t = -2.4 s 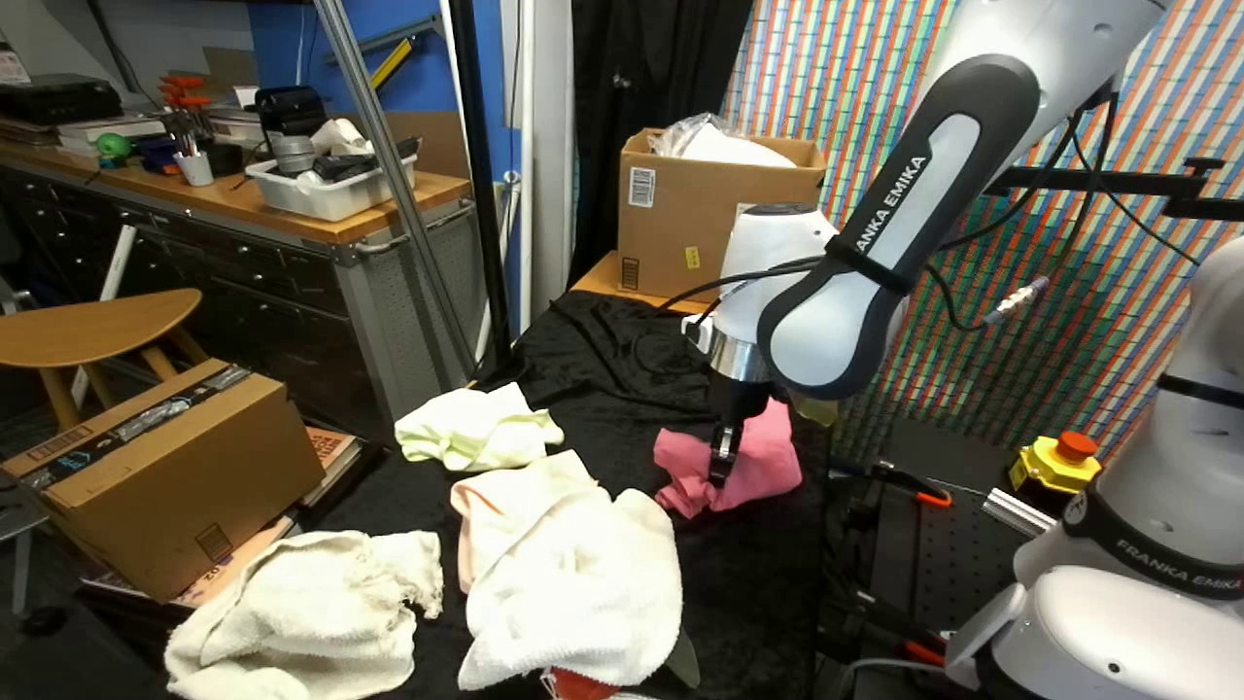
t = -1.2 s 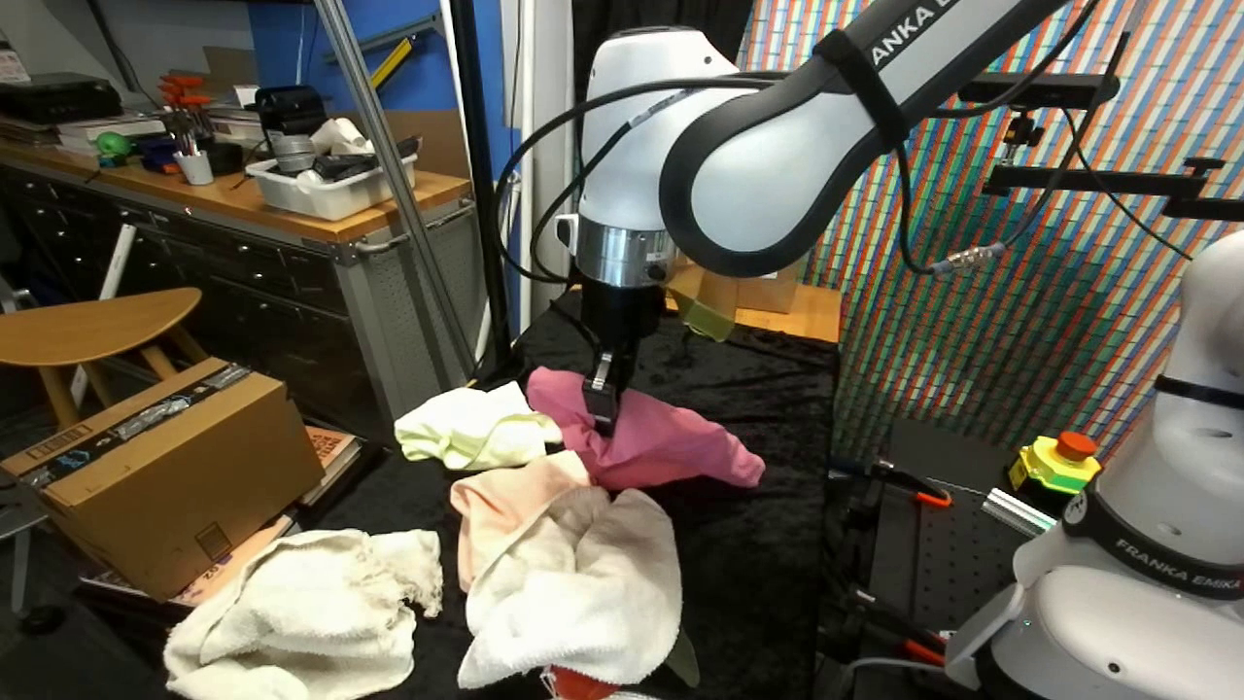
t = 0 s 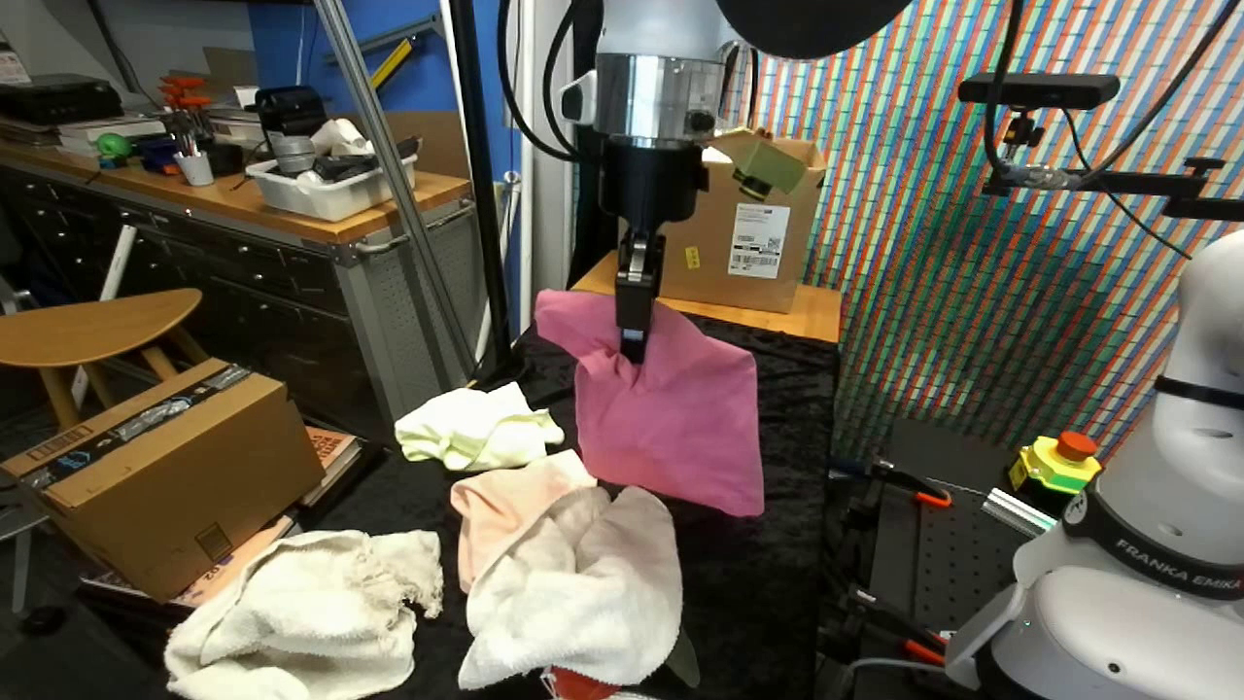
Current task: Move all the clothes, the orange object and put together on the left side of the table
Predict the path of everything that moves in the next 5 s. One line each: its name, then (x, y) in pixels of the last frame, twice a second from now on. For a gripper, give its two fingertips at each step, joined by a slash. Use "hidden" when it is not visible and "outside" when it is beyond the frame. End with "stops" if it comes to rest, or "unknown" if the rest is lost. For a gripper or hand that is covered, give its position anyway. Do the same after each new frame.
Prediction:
pink cloth: (663, 402) (669, 416) (674, 451) (670, 498) (632, 557) (598, 633) (598, 650) (606, 661) hidden hidden hidden
gripper: (633, 347)/(632, 356) (640, 351)/(639, 358) (647, 391)/(647, 399) (639, 448)/(640, 460) (608, 533)/(607, 550) (575, 651)/(570, 674) outside outside outside outside outside

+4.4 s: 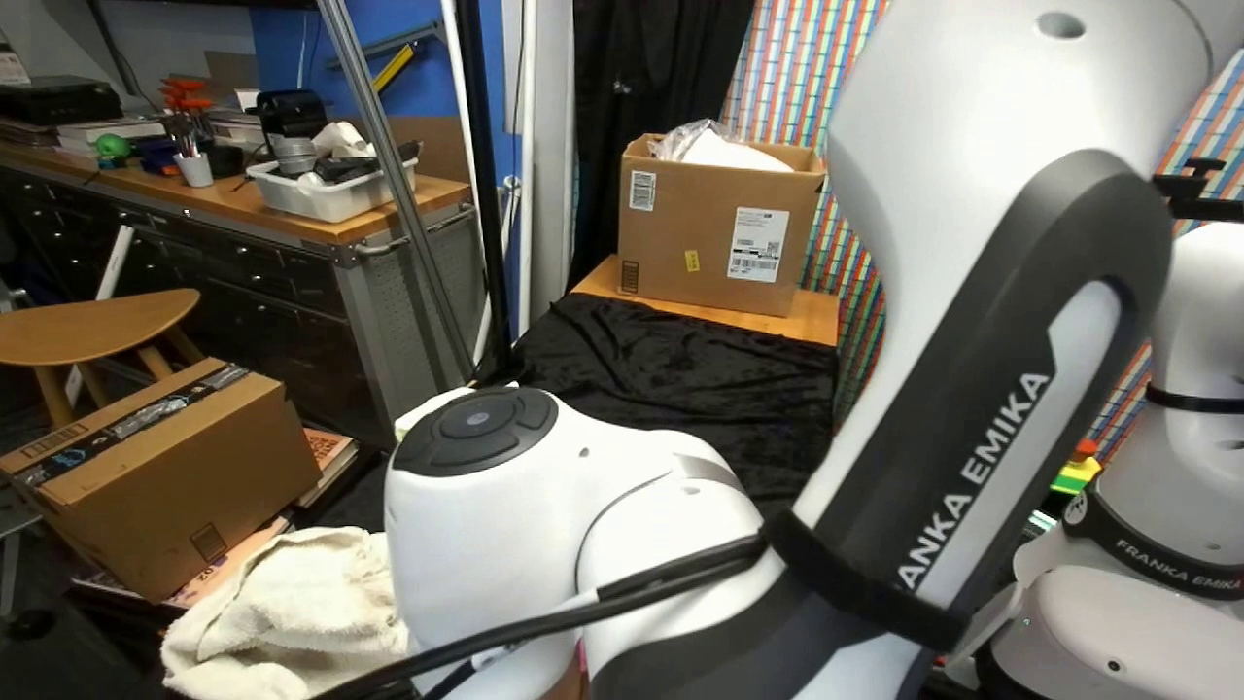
gripper: outside outside (508, 652)/outside (485, 529)/(423, 616) (508, 387)/(466, 432) (535, 335)/(511, 368) (531, 349)/(529, 384) (495, 372)/(500, 411) (455, 411)/(452, 459) (417, 484)/(404, 548) (378, 529)/(355, 605)

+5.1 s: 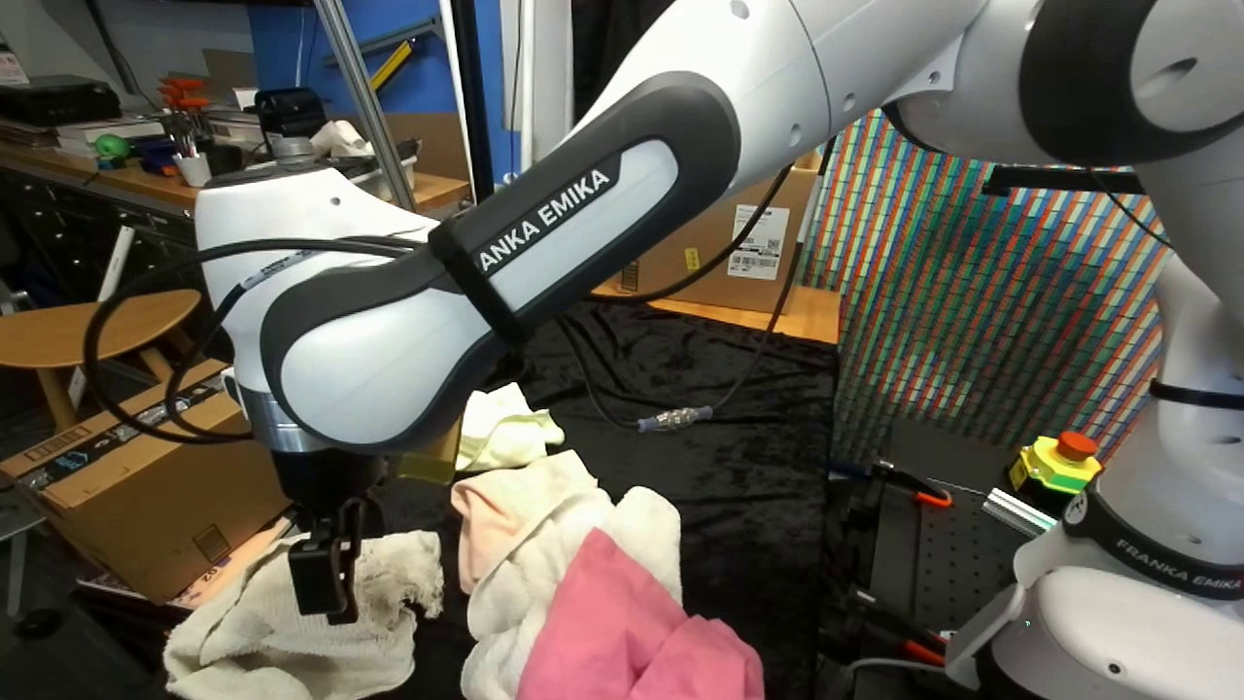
cream towel: (307, 614) (307, 614) (307, 614) (307, 614) (307, 614) (307, 617) (306, 618) (313, 614) (341, 601) (379, 588) (373, 588)
gripper: (372, 533)/(347, 610) (327, 576)/(288, 665) (304, 595)/(254, 688) (307, 582)/(259, 668) (330, 582)/(290, 667) (329, 596)/(302, 656) (314, 613)/(308, 625) (335, 591)/(330, 602) (374, 518)/(371, 528) (448, 499)/(446, 510) (498, 452)/(495, 462)

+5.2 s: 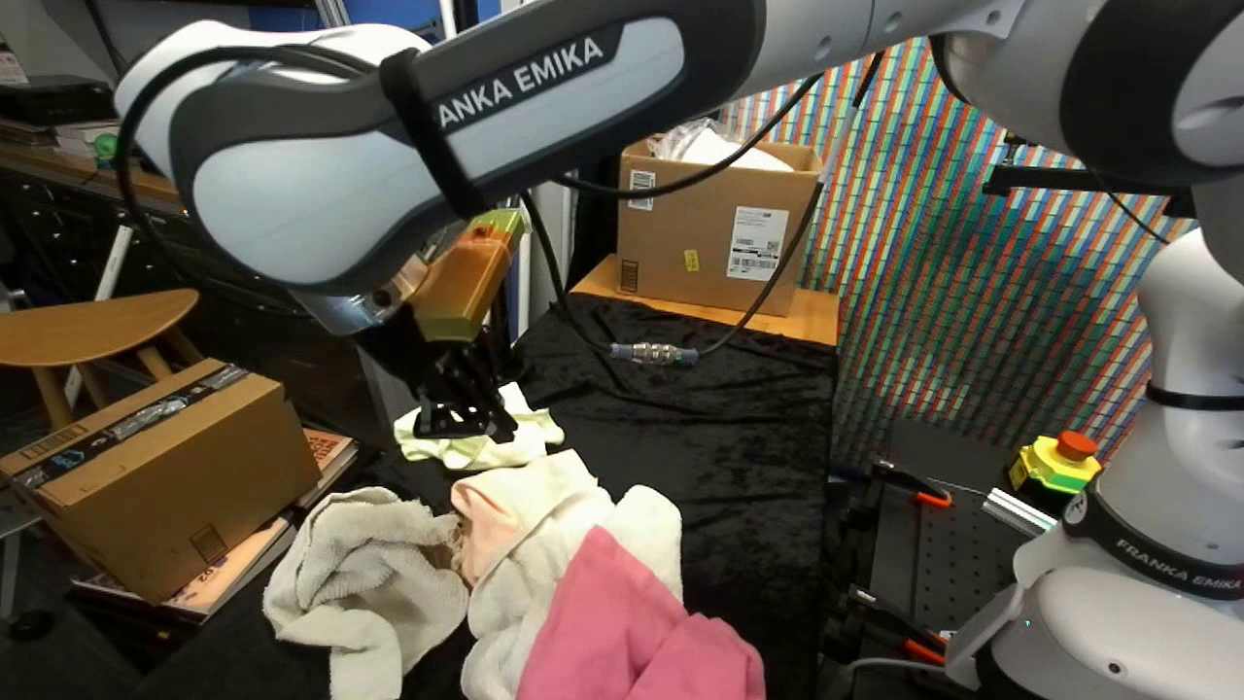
gripper: (510, 425)/(507, 434) (488, 379)/(470, 407) (493, 343)/(455, 381) (499, 344)/(461, 375) (495, 371)/(459, 402) (494, 387)/(458, 418) (494, 391)/(459, 420) (490, 403)/(454, 432) (490, 410)/(455, 439) (475, 415)/(452, 433) (478, 428)/(475, 431)

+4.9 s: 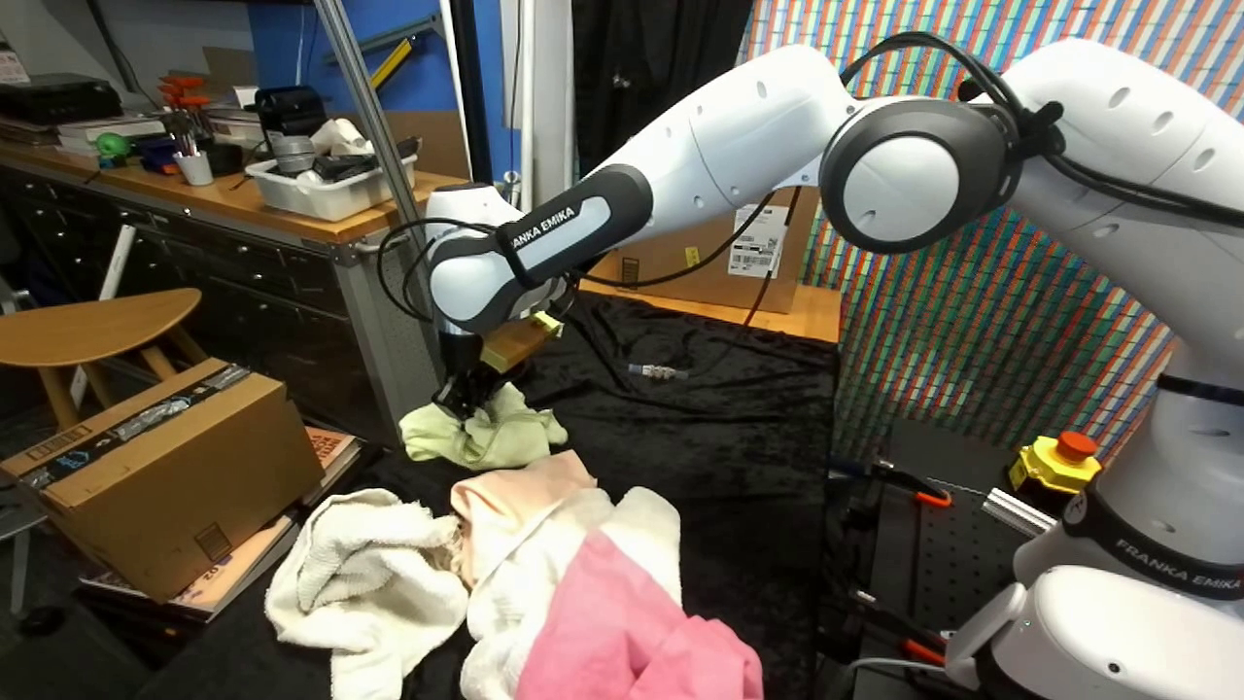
light green cloth: (484, 430) (504, 426) (535, 404) (542, 401) (557, 444) (526, 494) (507, 518) (503, 528) (500, 539) (494, 561) (488, 584)
gripper: (475, 428)/(472, 431) (505, 409)/(502, 413) (538, 376)/(536, 379) (549, 368)/(547, 370) (565, 398)/(563, 399) (522, 461)/(518, 462) (536, 507)/(532, 508) (518, 512)/(514, 514) (473, 517)/(467, 519) (471, 532)/(450, 539) (508, 485)/(464, 512)

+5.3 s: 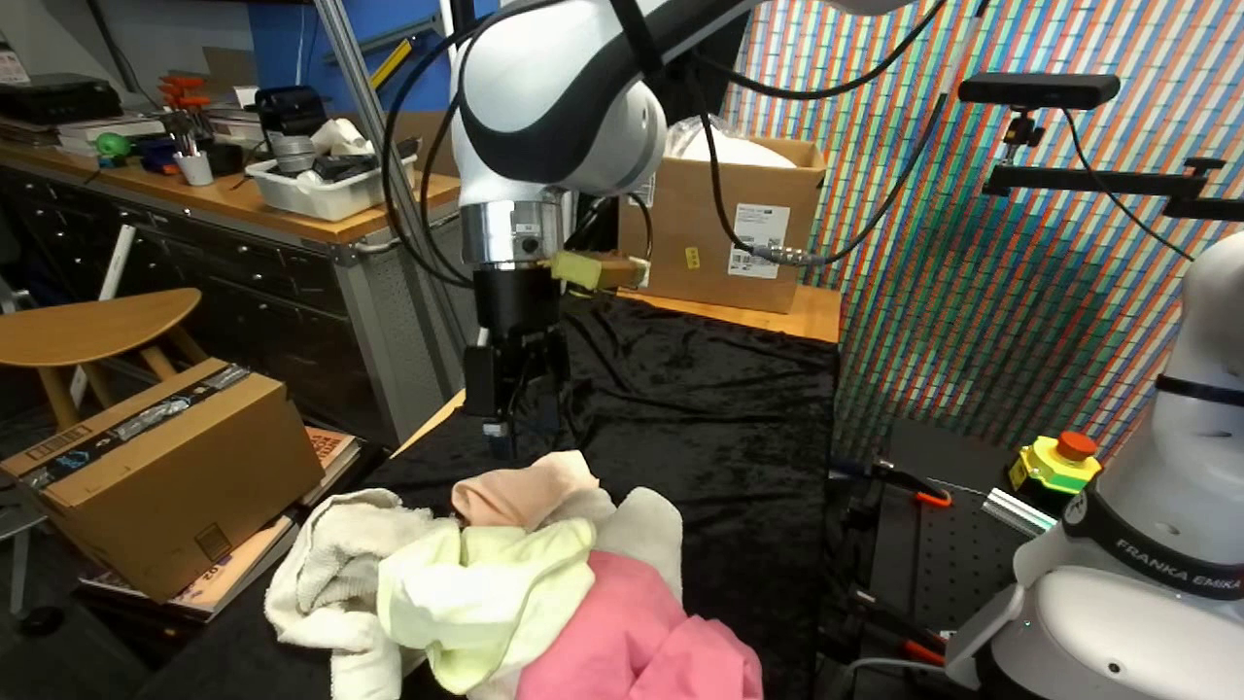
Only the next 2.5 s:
gripper: (550, 427)/(510, 457) (614, 322)/(579, 339) (692, 244)/(662, 245) (768, 250)/(750, 247) (809, 269)/(802, 272) (819, 257)/(823, 274)

